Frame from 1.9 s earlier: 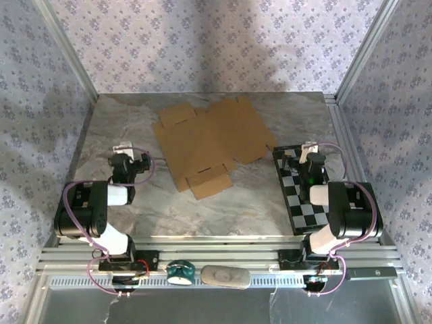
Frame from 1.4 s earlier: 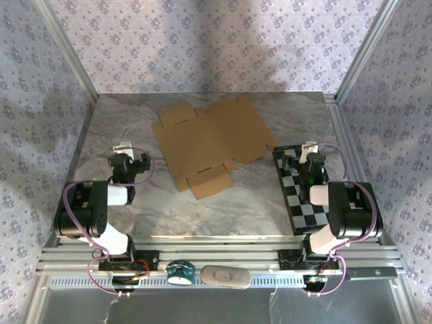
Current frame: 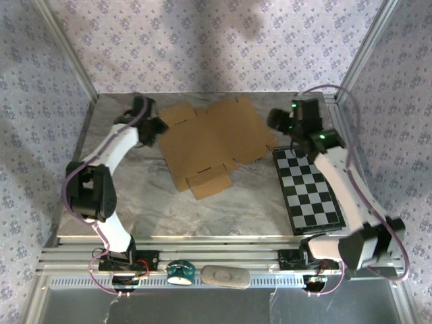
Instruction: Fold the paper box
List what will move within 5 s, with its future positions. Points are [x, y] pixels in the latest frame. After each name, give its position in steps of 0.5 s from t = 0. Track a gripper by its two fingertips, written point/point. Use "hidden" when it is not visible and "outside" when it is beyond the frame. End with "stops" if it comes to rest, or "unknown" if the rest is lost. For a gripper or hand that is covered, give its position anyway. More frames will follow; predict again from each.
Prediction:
brown cardboard box blank: [211, 143] [208, 144] [204, 146] [200, 147] [200, 147] [200, 147] [200, 147] [200, 147] [198, 143] [197, 137] [196, 132]
robot's left gripper: [155, 138]/[163, 129] [184, 168]/[190, 163] [163, 175]/[170, 167] [162, 165]/[169, 157] [149, 168]/[158, 159] [165, 176]/[174, 168] [171, 183]/[179, 175] [171, 184]/[179, 176] [171, 172]/[179, 164] [163, 172]/[174, 160] [146, 167]/[154, 150]
robot's right gripper: [275, 116]/[295, 122] [231, 166]/[243, 170] [217, 178]/[229, 181] [203, 184]/[212, 186] [228, 147]/[236, 150] [211, 175]/[223, 177] [200, 182]/[212, 184] [199, 180]/[207, 182] [201, 171]/[201, 171] [206, 161]/[206, 161] [210, 150]/[210, 150]

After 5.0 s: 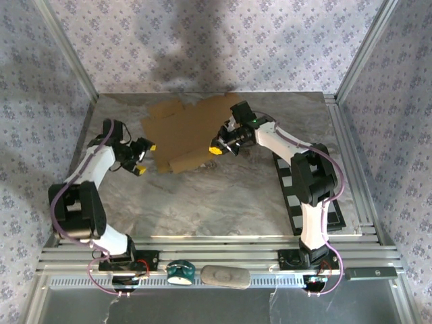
brown cardboard box blank: [196, 132] [195, 130] [206, 122] [221, 119] [223, 121] [208, 111] [184, 102] [202, 149] [199, 151] stops
robot's left gripper: [145, 167]/[153, 150] [154, 156]/[158, 142] [160, 125]/[160, 124] [167, 97]/[167, 97] [170, 107]/[170, 107] [166, 98]/[172, 88] [63, 71]/[68, 49] [179, 132]/[184, 127] [200, 148]/[202, 146] [194, 91]/[203, 77] [201, 104]/[209, 92]
robot's right gripper: [210, 150]/[210, 150] [210, 147]/[210, 147] [223, 127]/[229, 132] [196, 103]/[214, 88] [188, 114]/[200, 98] [183, 102]/[184, 102] [218, 55]/[219, 55] [252, 122]/[253, 122] [246, 129]/[246, 129] [242, 123]/[242, 123] [232, 118]/[232, 118]

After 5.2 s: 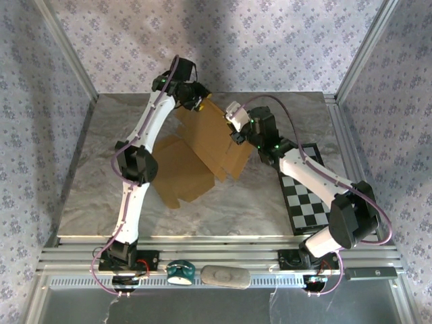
brown cardboard box blank: [198, 153] [202, 155] [209, 146] [211, 149] [213, 152] [218, 153] [223, 150] [223, 150] [222, 146] [223, 148] [225, 154]
robot's left gripper: [204, 105]/[208, 98] [207, 104]/[207, 104] [212, 95]/[212, 95] [210, 102]/[210, 102] [209, 101]/[209, 101] [209, 108]/[212, 94] [176, 108]/[181, 92] [180, 118]/[182, 100] [184, 113]/[184, 100] [185, 106]/[185, 106] [192, 111]/[192, 111]
robot's right gripper: [230, 119]/[230, 119] [234, 106]/[249, 99] [230, 101]/[234, 117] [231, 107]/[231, 119] [235, 111]/[235, 118] [245, 111]/[245, 111] [243, 106]/[243, 106] [242, 104]/[242, 104] [238, 100]/[238, 100] [237, 97]/[238, 100] [223, 98]/[225, 112]

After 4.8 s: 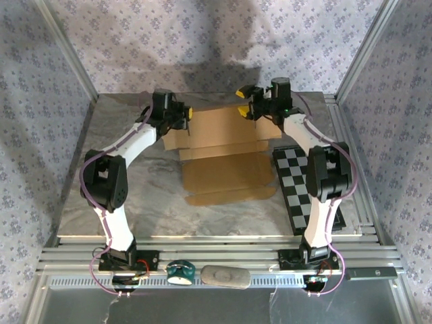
brown cardboard box blank: [225, 154] [225, 153] [223, 154] [222, 154] [221, 153] [224, 153] [224, 153] [223, 146] [220, 141] stops
robot's left gripper: [190, 112]/[190, 112] [192, 111]/[192, 111] [191, 111]/[191, 111] [191, 112]/[191, 112] [191, 110]/[191, 110] [192, 110]/[192, 110] [193, 110]/[193, 110] [176, 117]/[181, 106] [201, 153]/[204, 150] [205, 138]/[207, 136] [203, 146]/[204, 144]
robot's right gripper: [236, 94]/[238, 107] [221, 101]/[222, 113] [220, 102]/[221, 110] [220, 105]/[220, 114] [225, 103]/[226, 113] [228, 101]/[227, 112] [223, 103]/[222, 109] [222, 103]/[222, 103] [217, 98]/[217, 98] [215, 100]/[215, 100] [215, 104]/[215, 104]

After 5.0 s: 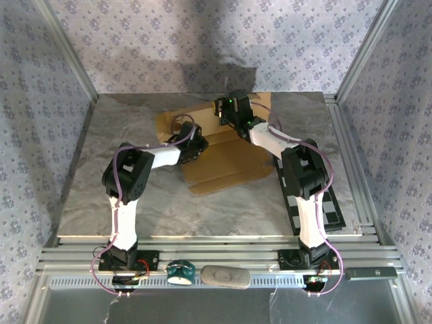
brown cardboard box blank: [219, 141] [222, 147] [226, 154] [219, 146] [212, 137] [207, 132] [206, 131] [206, 131] [208, 131] [214, 125] [220, 118]
robot's left gripper: [203, 146]/[204, 144] [182, 127]/[185, 123] [154, 150]/[157, 145] [153, 136]/[155, 130] [152, 136]/[156, 128] [157, 115]/[160, 104] [169, 120]/[173, 109] [175, 122]/[179, 112] [179, 114]/[180, 113] [127, 113]/[130, 106] [173, 144]/[182, 140]
robot's right gripper: [215, 104]/[215, 104] [214, 110]/[214, 110] [215, 117]/[215, 117] [206, 97]/[206, 97] [208, 109]/[208, 109] [205, 105]/[205, 105] [204, 104]/[204, 104] [204, 103]/[204, 103] [207, 102]/[207, 102] [221, 84]/[221, 84] [226, 78]/[226, 78]

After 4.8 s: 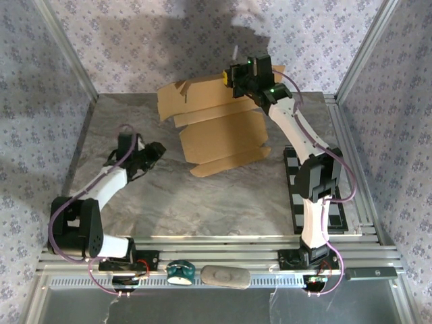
robot's left gripper: [159, 156]/[164, 149] [171, 136]/[185, 134] [175, 126]/[188, 125] [182, 122]/[188, 122] [194, 125]/[200, 126] [201, 118]/[207, 120] [212, 123]/[219, 126] [172, 128]/[183, 128] [168, 122]/[172, 119] [173, 106]/[176, 104] [183, 107]/[188, 105]
robot's right gripper: [225, 75]/[225, 75] [227, 81]/[227, 81] [230, 75]/[230, 75] [231, 77]/[231, 77] [232, 77]/[232, 77] [233, 75]/[233, 75] [232, 76]/[232, 76] [234, 78]/[234, 78] [237, 63]/[237, 63] stops

